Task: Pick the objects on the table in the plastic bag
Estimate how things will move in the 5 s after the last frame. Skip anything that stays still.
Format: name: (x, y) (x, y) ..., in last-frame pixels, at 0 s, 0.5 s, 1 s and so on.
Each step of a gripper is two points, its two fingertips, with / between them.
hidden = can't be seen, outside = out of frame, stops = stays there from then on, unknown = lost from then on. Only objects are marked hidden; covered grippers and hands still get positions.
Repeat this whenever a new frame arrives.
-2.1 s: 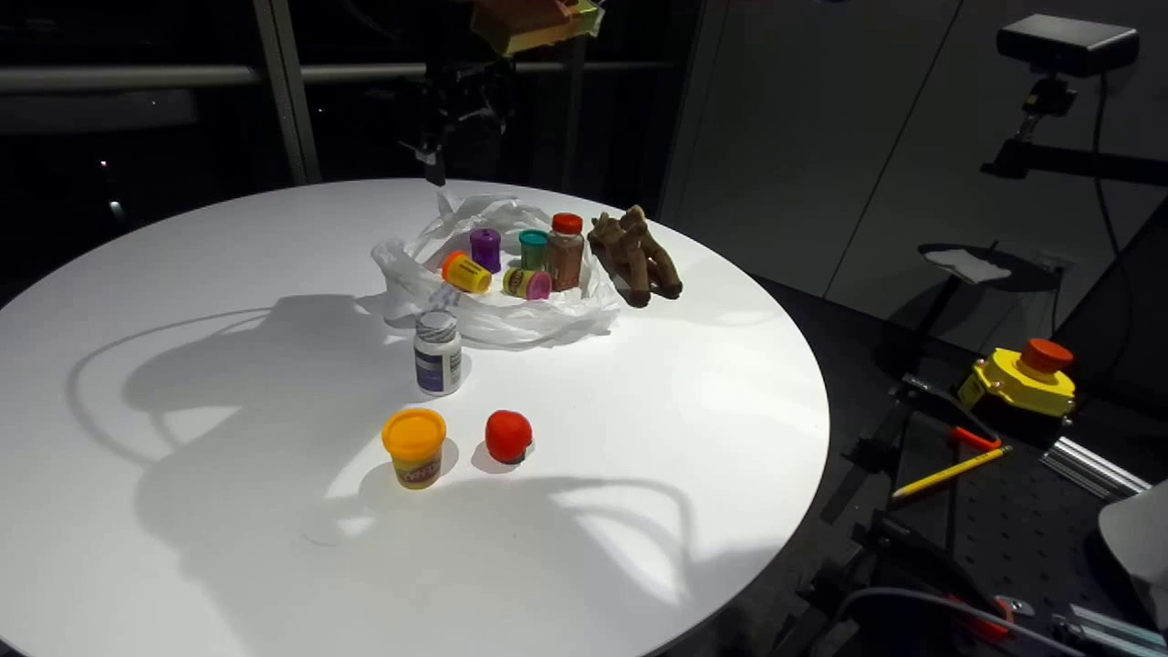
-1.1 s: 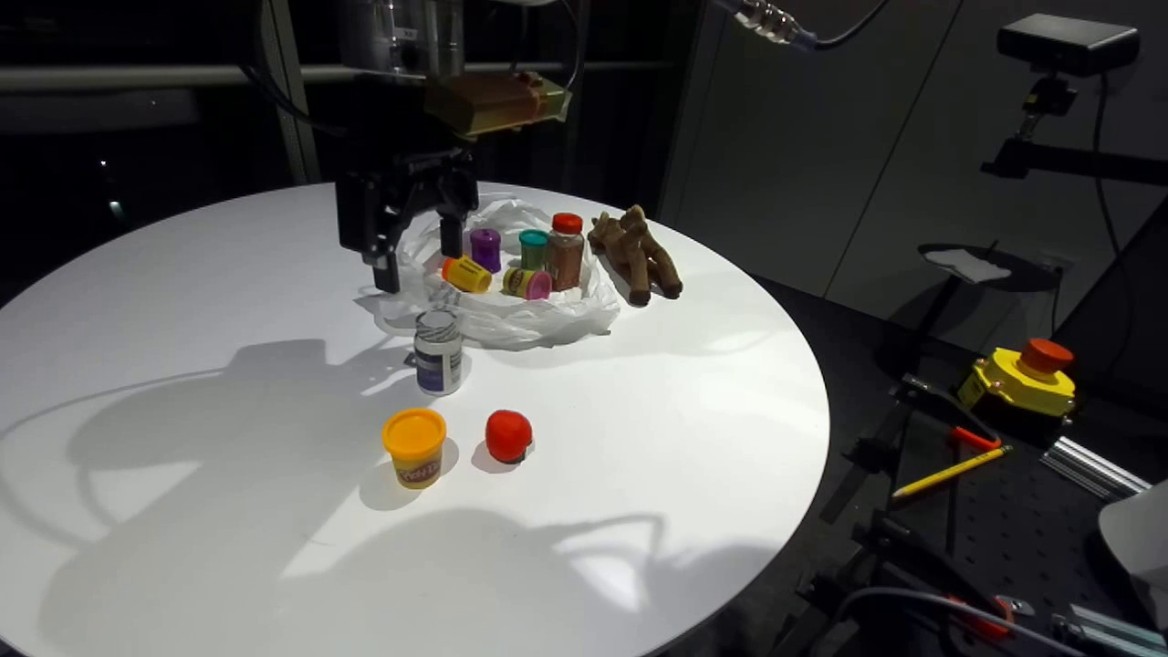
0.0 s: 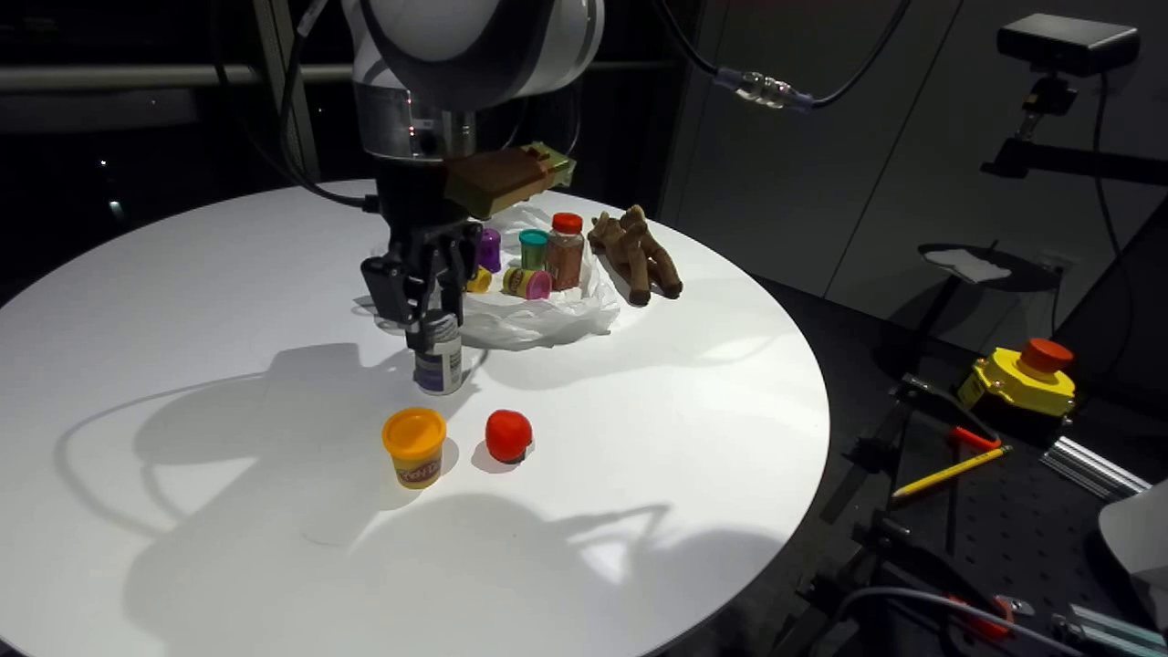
white pill bottle: (438, 354) (445, 274) (451, 209) (457, 247) (462, 285) (462, 305) (457, 305) (456, 305) (456, 305) (461, 303) (476, 300)
gripper: (452, 322)/(420, 346) (450, 290)/(427, 308) (470, 176)/(447, 190) (507, 214)/(486, 228) (495, 276)/(472, 292) (475, 286)/(450, 302) (470, 285)/(442, 299) (472, 285)/(444, 300) (471, 285)/(442, 299) (485, 279)/(440, 301) (502, 261)/(442, 291)

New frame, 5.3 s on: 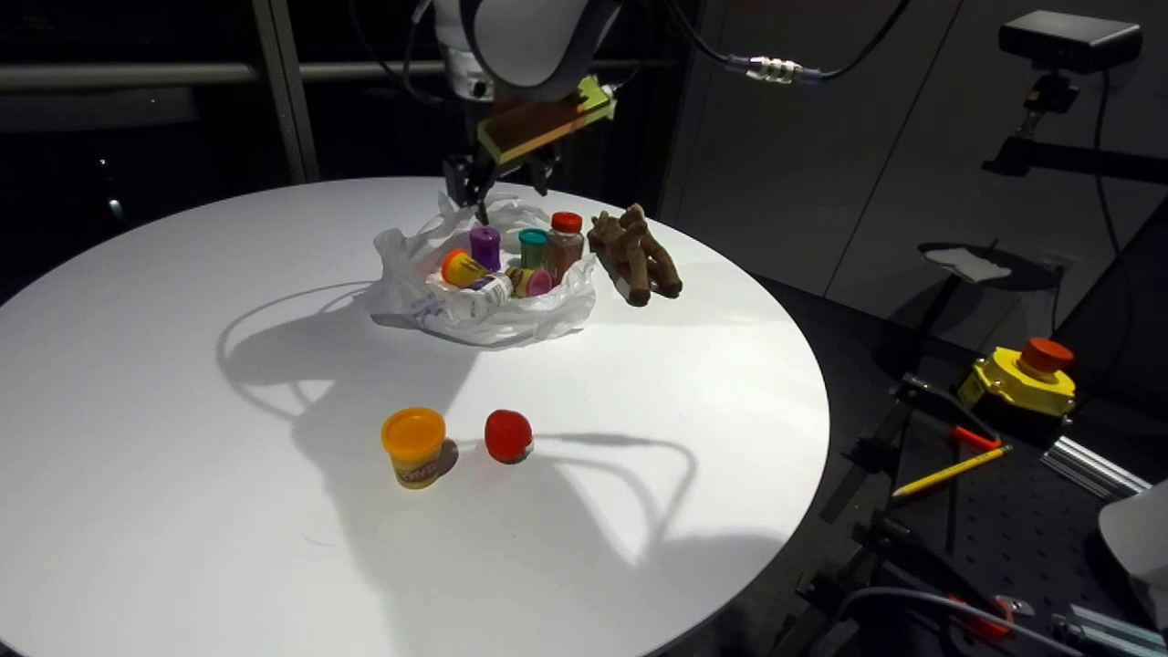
yellow Play-Doh tub with orange lid: (414, 447) (414, 447) (414, 447) (414, 447) (414, 447) (414, 447) (414, 447) (415, 447) (420, 448) (438, 445) (441, 441)
gripper: (538, 194)/(485, 222) (578, 39)/(532, 67) outside (510, 96)/(461, 108) (469, 231)/(430, 279) (429, 295)/(396, 357) (422, 341)/(395, 411) (431, 377)/(414, 450) (442, 409)/(430, 484) (431, 394)/(420, 469) (436, 387)/(427, 460)

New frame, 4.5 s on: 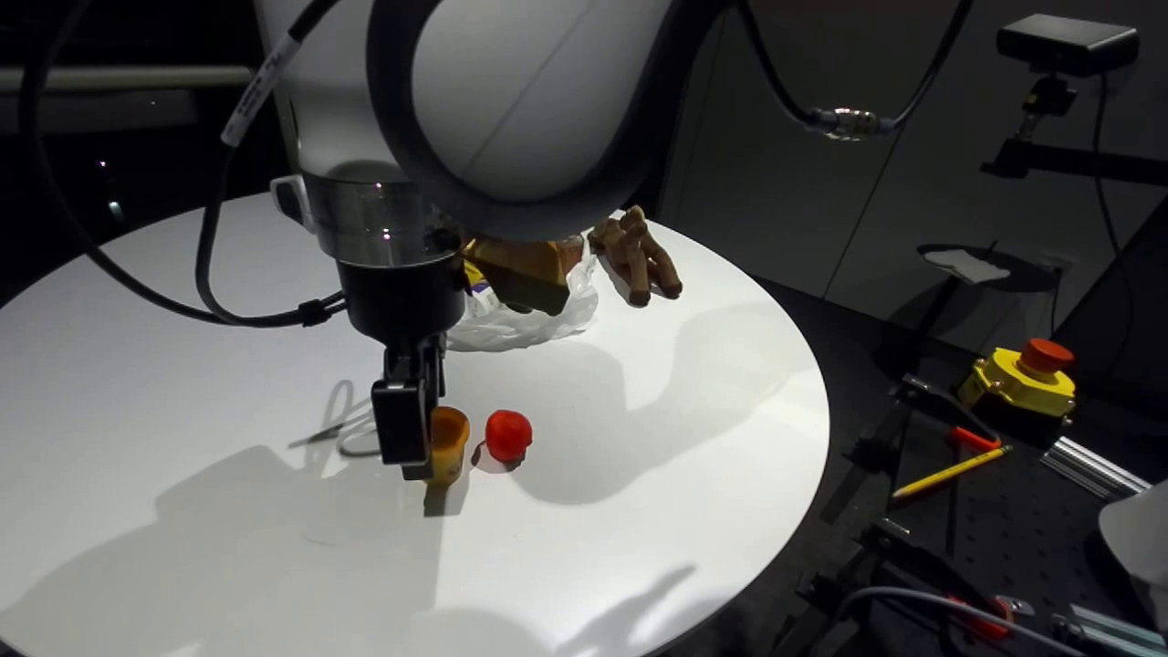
yellow Play-Doh tub with orange lid: (438, 445) (441, 442) (443, 413) (452, 312) (502, 210) (533, 226) (538, 221) (516, 216) (503, 216) (513, 237) (526, 267)
gripper: (431, 395)/(421, 470) (435, 387)/(426, 460) (436, 410)/(430, 451) (442, 285)/(435, 314) (499, 206)/(489, 228) (536, 219)/(526, 238) (541, 213)/(529, 230) (508, 207)/(496, 224) (505, 211)/(493, 228) (504, 213)/(492, 232) (504, 198)/(482, 233)

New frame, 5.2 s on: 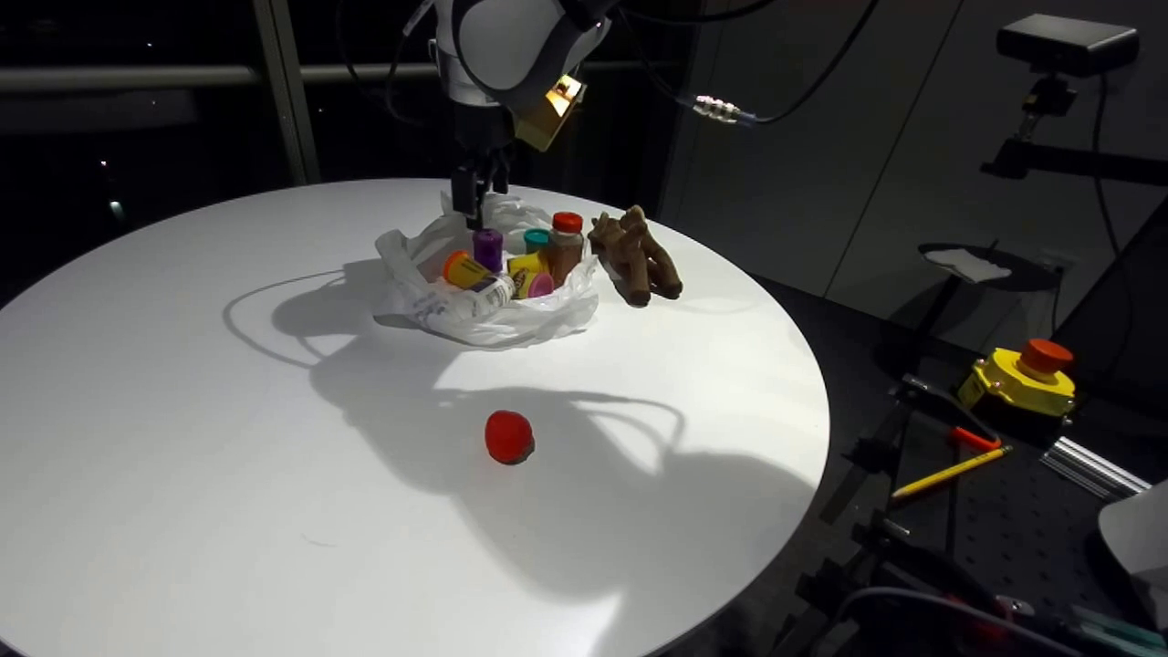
red toy strawberry: (509, 436) (509, 436) (509, 436) (509, 436) (509, 436) (509, 435) (504, 394) (501, 311) (500, 241) (489, 263) (489, 263)
gripper: (500, 191)/(477, 226) (497, 174)/(467, 207) (506, 265)/(473, 310) (519, 358)/(481, 417) (535, 388)/(501, 451) (525, 412)/(508, 446) (524, 406)/(509, 439) (510, 270)/(492, 294) (520, 217)/(499, 237) (523, 175)/(482, 201) (619, 126)/(575, 148)

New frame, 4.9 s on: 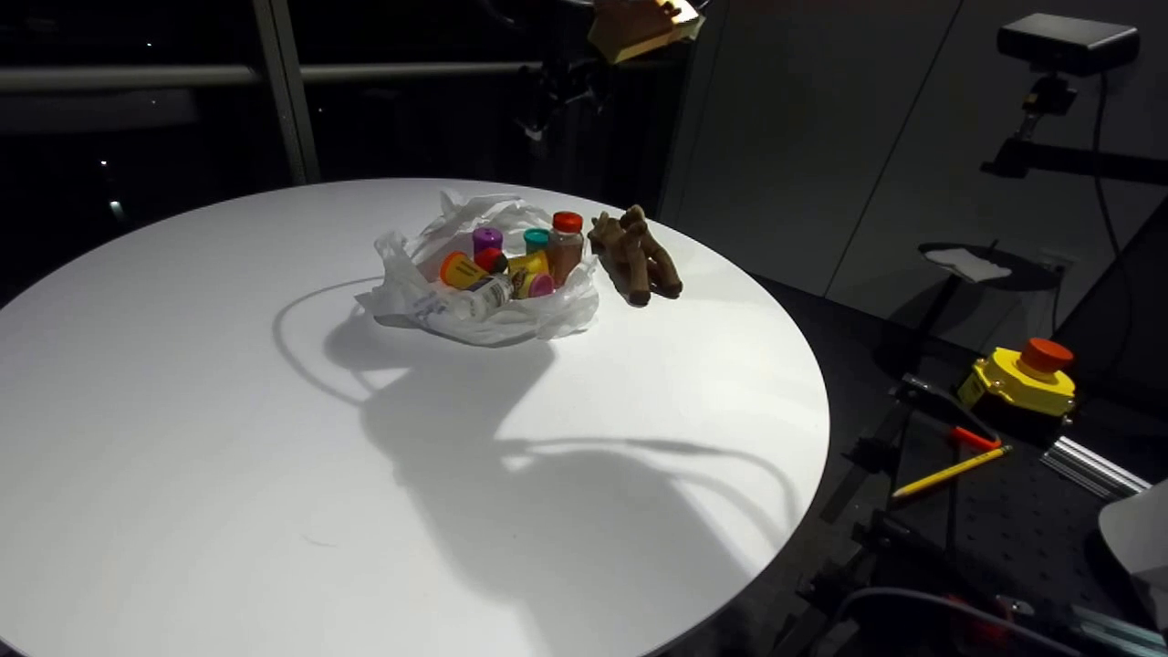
brown plush animal: (633, 256) (633, 256) (633, 256) (633, 256) (634, 236) (612, 195) (544, 173) (494, 171) (481, 208) (483, 232) (491, 236)
gripper: (586, 131)/(542, 153) (688, 161)/(645, 180) (678, 210)/(634, 221) (662, 232)/(621, 243) (648, 241)/(630, 246) (638, 164)/(633, 165) (556, 114)/(551, 116) (503, 180)/(499, 182) (471, 214)/(467, 215) (508, 230)/(505, 232) (513, 231)/(509, 236)

